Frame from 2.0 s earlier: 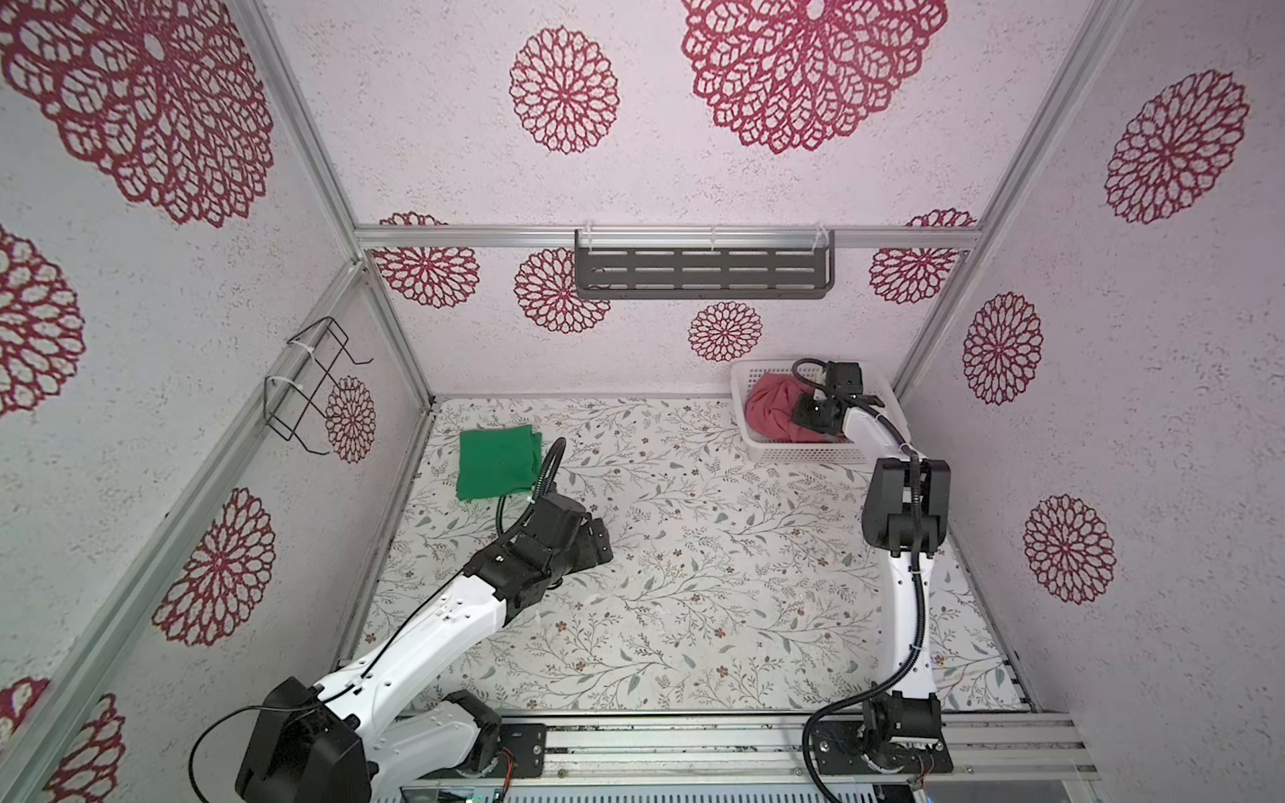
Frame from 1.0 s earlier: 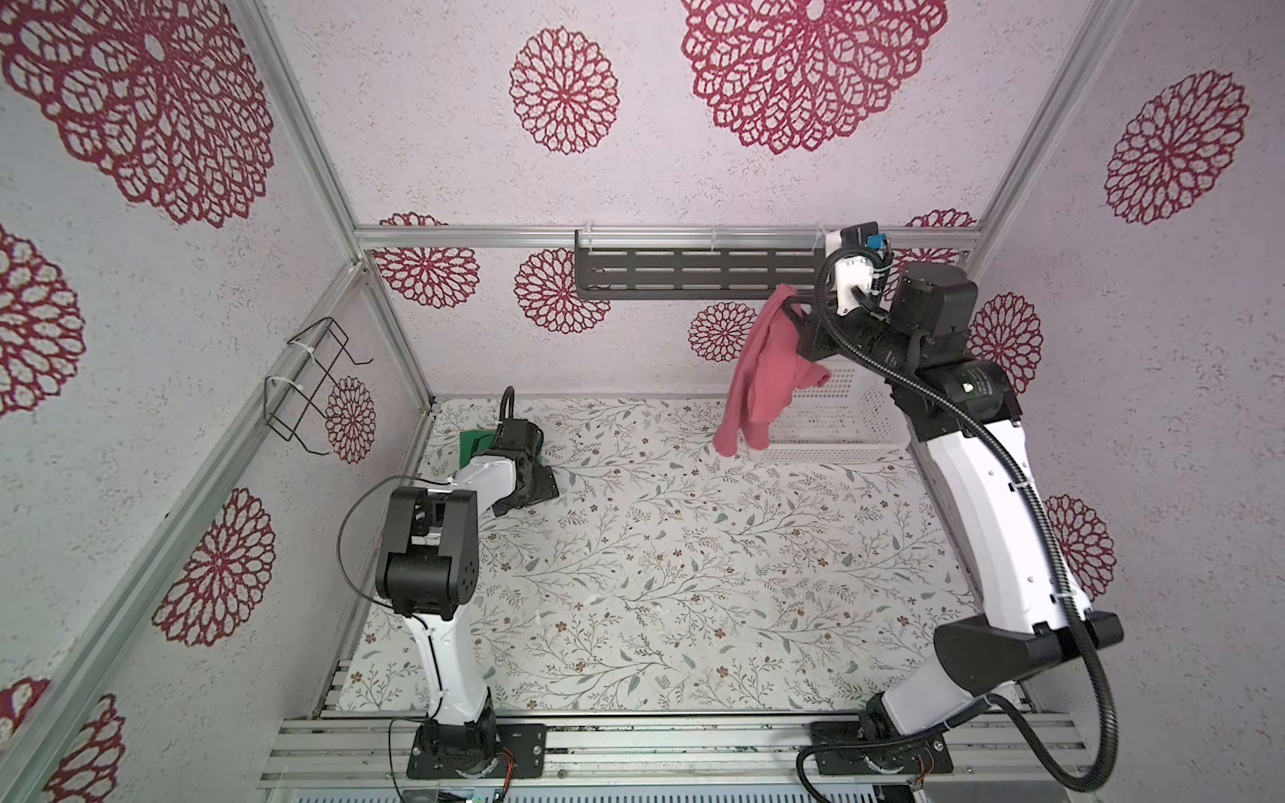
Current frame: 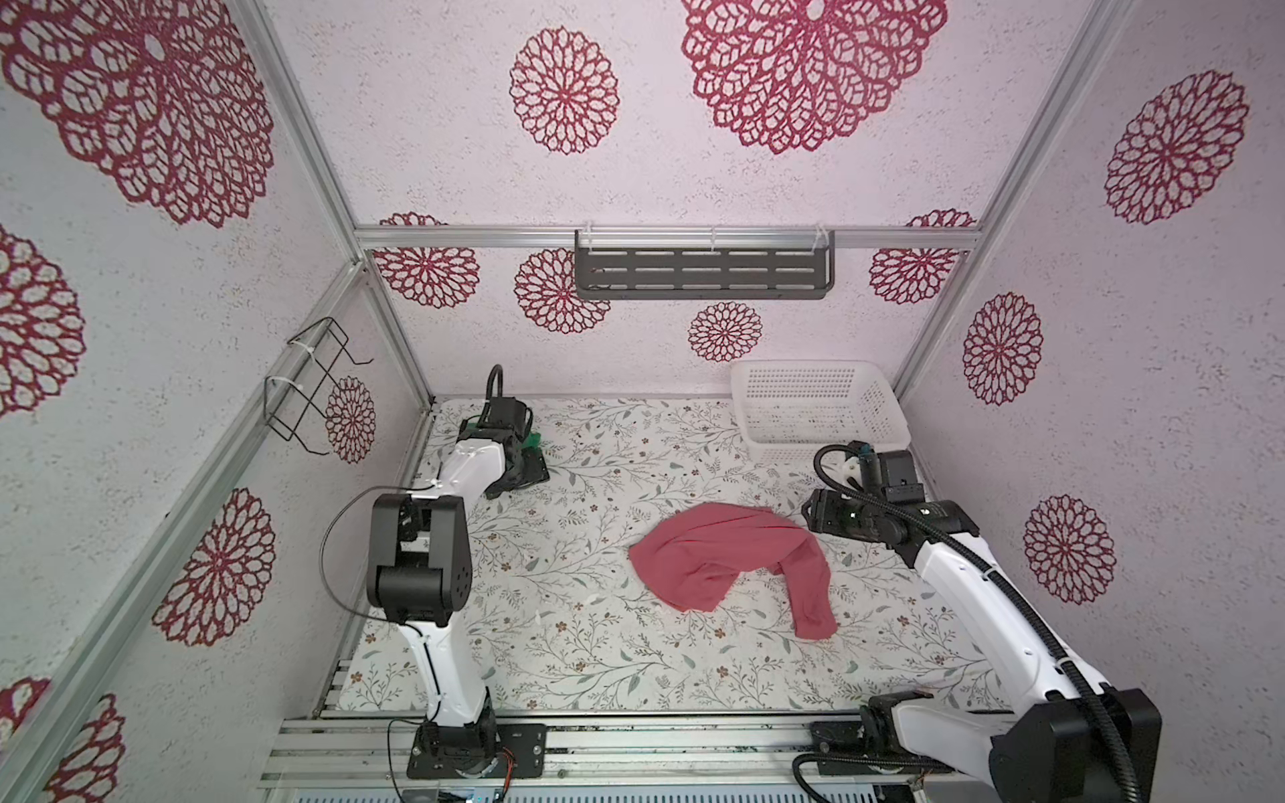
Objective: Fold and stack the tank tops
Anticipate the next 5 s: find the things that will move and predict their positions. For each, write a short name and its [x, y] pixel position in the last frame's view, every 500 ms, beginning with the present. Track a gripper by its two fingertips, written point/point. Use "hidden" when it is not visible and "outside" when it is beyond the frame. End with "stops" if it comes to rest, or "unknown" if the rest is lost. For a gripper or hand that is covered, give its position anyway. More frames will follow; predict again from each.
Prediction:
red tank top: [733, 556] [733, 556] [733, 556] [700, 526] [689, 546] [691, 568] [691, 568] [701, 562] stops
left gripper: [546, 480]/[536, 468] [603, 510]/[596, 498] [661, 540]/[657, 528] [612, 494]/[609, 485] [608, 541]/[607, 533] [623, 599]/[623, 587] [650, 586]/[640, 580] [663, 580]/[655, 574] [639, 600]/[642, 592] stops
right gripper: [805, 524]/[807, 508] [762, 559]/[765, 546] [719, 594]/[723, 584] [733, 535]/[736, 527] [753, 575]/[755, 565] [753, 599]/[758, 586] [721, 576]/[725, 562] [743, 550]/[747, 540] [739, 550]/[743, 540] [747, 557]/[752, 545] [769, 573]/[774, 558]

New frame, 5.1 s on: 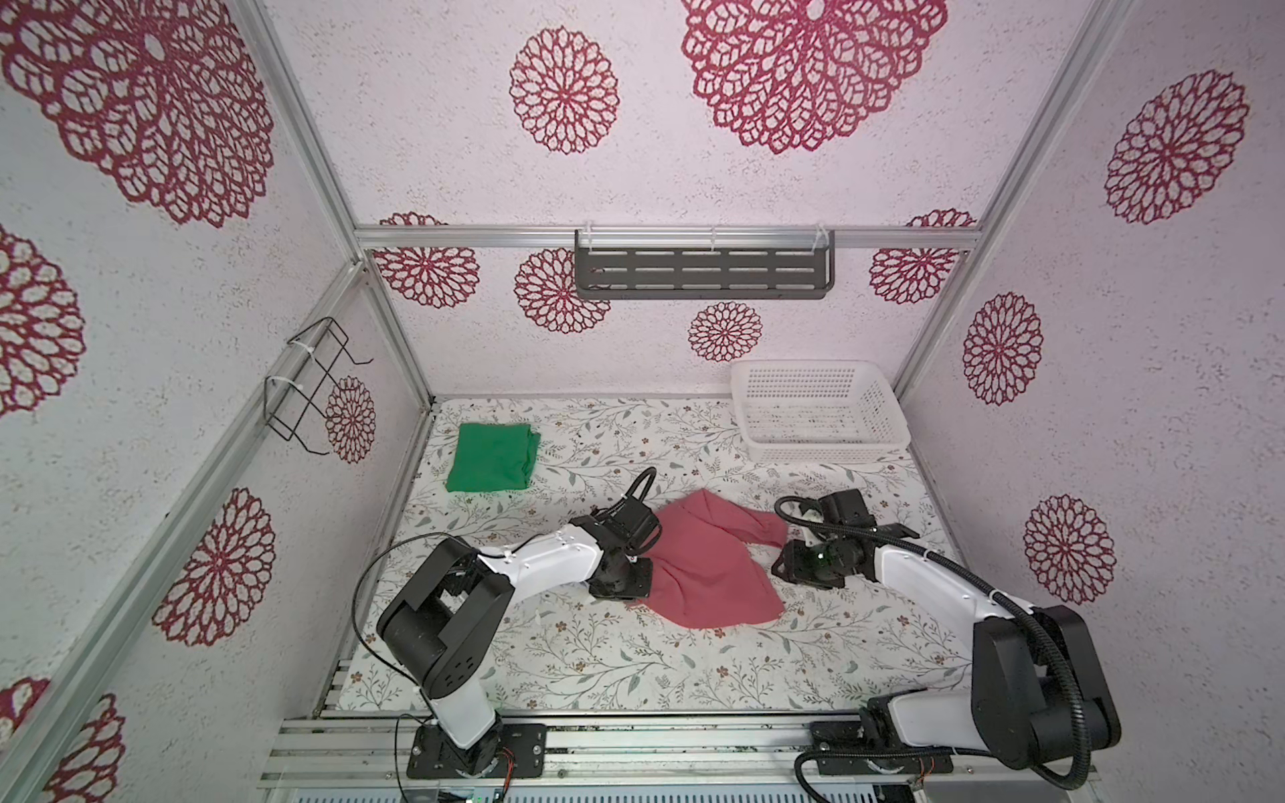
left gripper: [639, 598]/[642, 592] [618, 586]/[617, 576] [590, 584]/[582, 568] stops
right gripper: [773, 576]/[779, 560] [742, 592]/[746, 579] [703, 596]/[705, 588] [749, 625]/[752, 613] [737, 620]/[739, 609] [710, 593]/[713, 580] [736, 599]/[740, 584] [729, 608]/[733, 593] [721, 616]/[724, 606] [665, 594]/[661, 584] [695, 594]/[697, 582]

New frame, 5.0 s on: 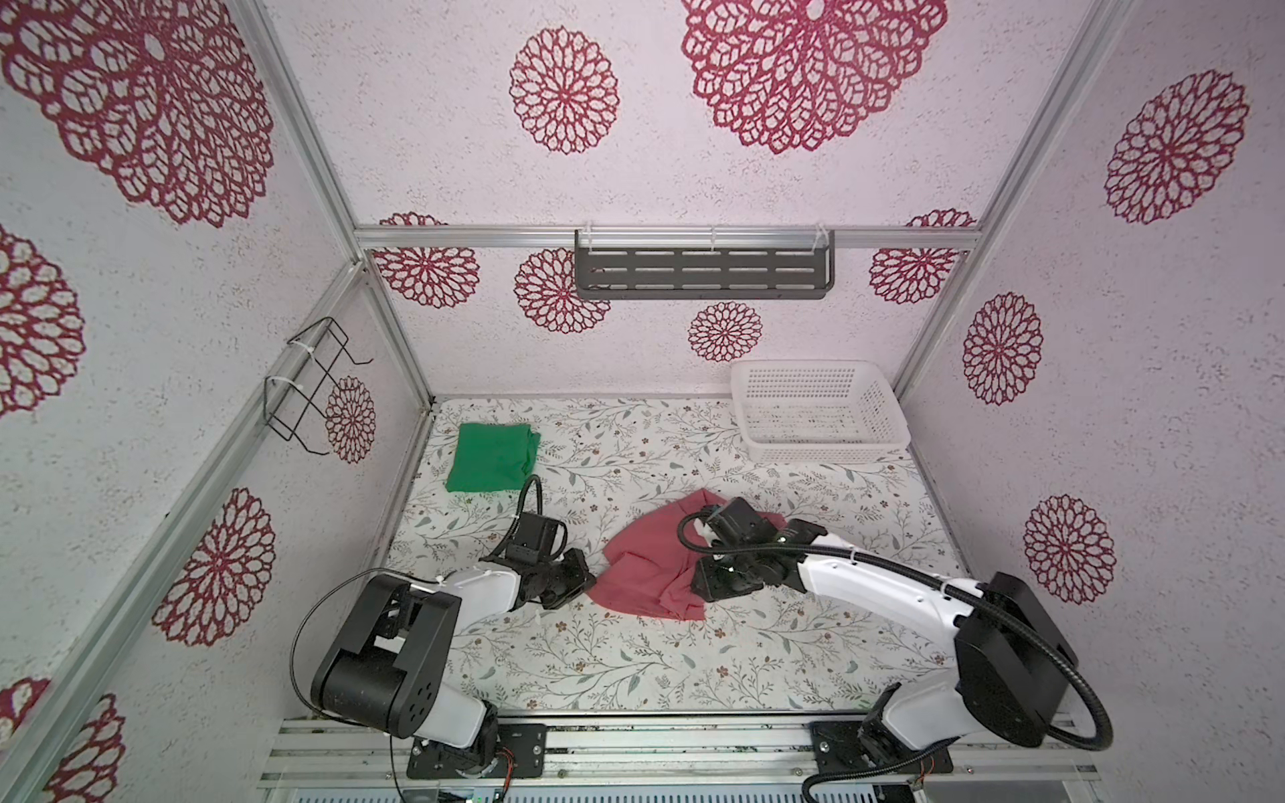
red tank top: [677, 556] [677, 556] [677, 556] [677, 556] [679, 556] [677, 511] [734, 513] [780, 533] stops
left gripper: [592, 586]/[584, 572] [592, 586]/[584, 572] [593, 585]/[585, 571] [596, 586]/[590, 574] [600, 592]/[598, 584] [575, 472]/[573, 465] [563, 462]/[558, 442] [642, 511]/[637, 496] [721, 504]/[715, 490] [729, 518]/[727, 504] [731, 522]/[729, 516]
right gripper: [695, 594]/[697, 582] [691, 614]/[695, 602] [681, 613]/[687, 601] [687, 613]/[690, 604] [697, 606]/[699, 598] [752, 503]/[752, 495] [801, 452]/[801, 444] [807, 491]/[807, 483] [805, 518]/[805, 510] stops

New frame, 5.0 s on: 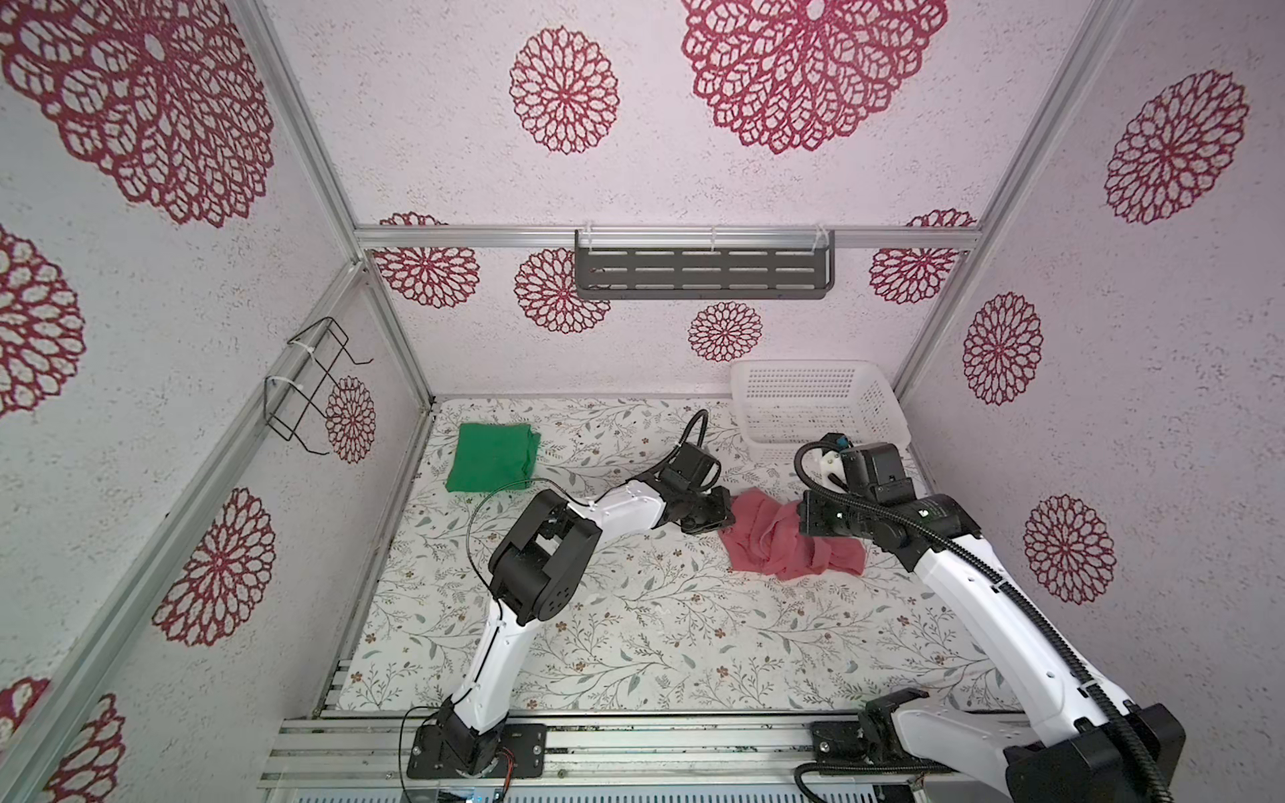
red tank top: [783, 536] [733, 473] [697, 453] [670, 461] [648, 400] [650, 421] [665, 534] [673, 540] [673, 540] [673, 540] [667, 574]
left gripper: [731, 522]/[729, 516] [662, 416]/[660, 408] [615, 376]/[613, 368] [583, 381]/[581, 373] [559, 327]/[557, 319] [557, 439]/[555, 431] [576, 614]/[574, 608] [574, 608]/[566, 590] [620, 500]/[612, 490] [618, 510]/[612, 504] [596, 606]/[592, 598]
right gripper: [801, 518]/[801, 510] [797, 443]/[797, 435] [781, 401]/[782, 393] [759, 381]/[760, 373] [748, 325]/[750, 317] [765, 402]/[767, 396] [783, 586]/[785, 578] [807, 586]/[811, 568] [735, 586]/[739, 572] [745, 598]/[747, 590] [757, 542]/[759, 534]

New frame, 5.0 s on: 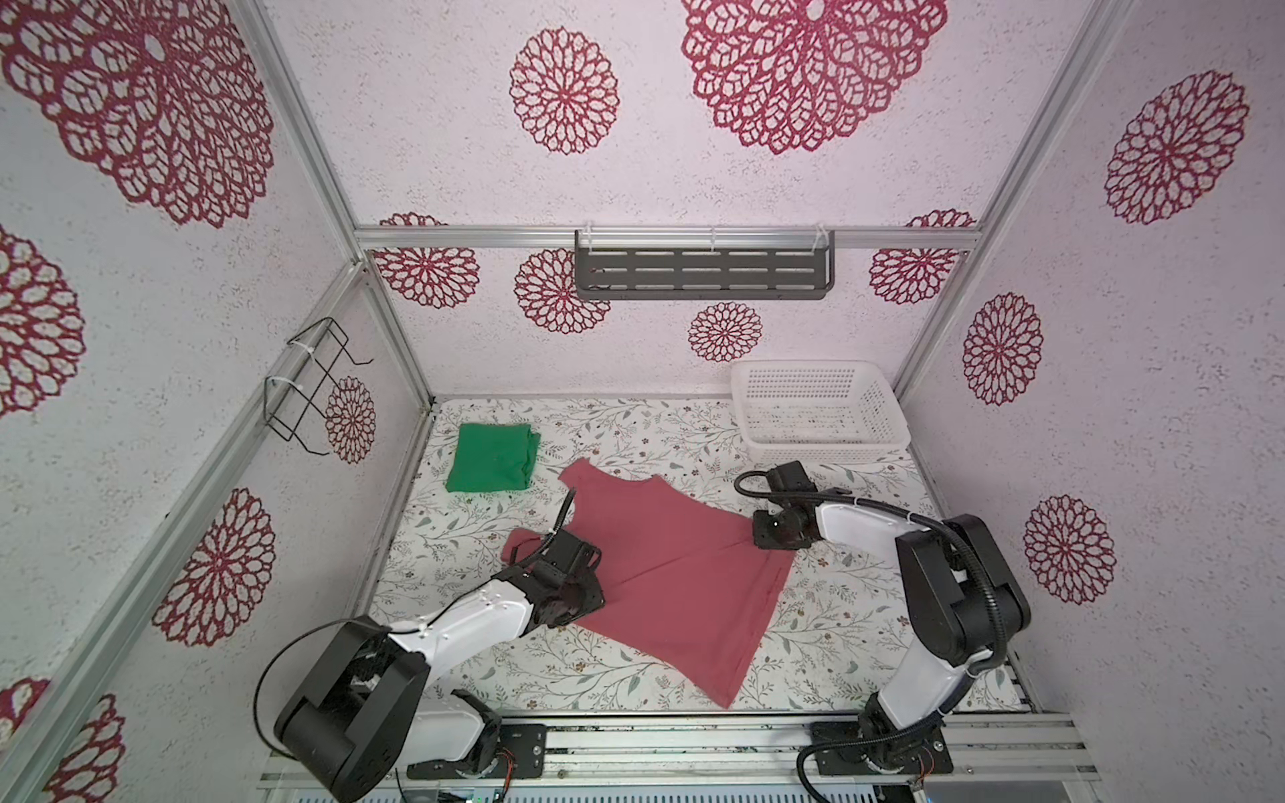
red tank top: [667, 574] [661, 574] [657, 578] [653, 586] [651, 588] [646, 558] stops
left gripper: [596, 606]/[592, 598] [600, 546]/[589, 536] [594, 537]/[587, 527] [569, 568]/[563, 561] [596, 528]/[589, 520] [595, 495]/[590, 487] [591, 490]/[587, 480] [585, 489]/[579, 476] [585, 571]/[577, 554] [589, 628]/[583, 612] [594, 631]/[590, 618]
right gripper: [757, 542]/[759, 534] [745, 585]/[747, 571] [748, 618]/[750, 604] [755, 561]/[757, 549] [746, 582]/[748, 572] [746, 552]/[748, 542] [759, 600]/[761, 587] [769, 622]/[772, 606] [772, 623]/[776, 605] stops

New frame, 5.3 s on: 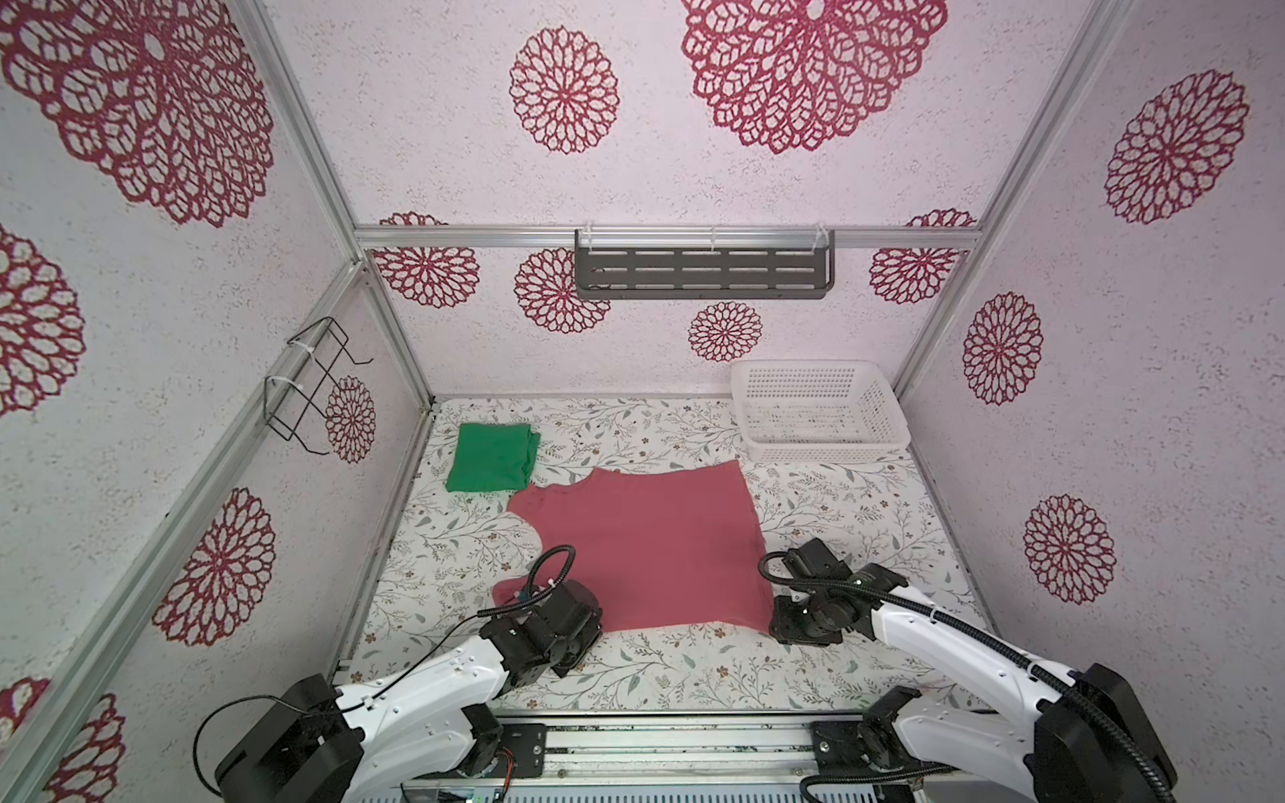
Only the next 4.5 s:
left gripper: [596, 632]/[594, 622] [596, 632]/[594, 622] [594, 635]/[592, 626] [593, 629]/[591, 621] [594, 614]/[591, 607] [590, 584]/[586, 579] [590, 555]/[581, 552] [583, 550]/[560, 552] [550, 623]/[514, 631] [545, 628]/[514, 635]
right gripper: [773, 634]/[777, 616] [767, 637]/[773, 621] [770, 642]/[773, 632] [774, 632]/[775, 624] [774, 608]/[774, 600] [769, 571]/[769, 563] [761, 546]/[761, 538] [760, 536]/[760, 522] [760, 553]/[761, 535] [757, 554]/[759, 536]

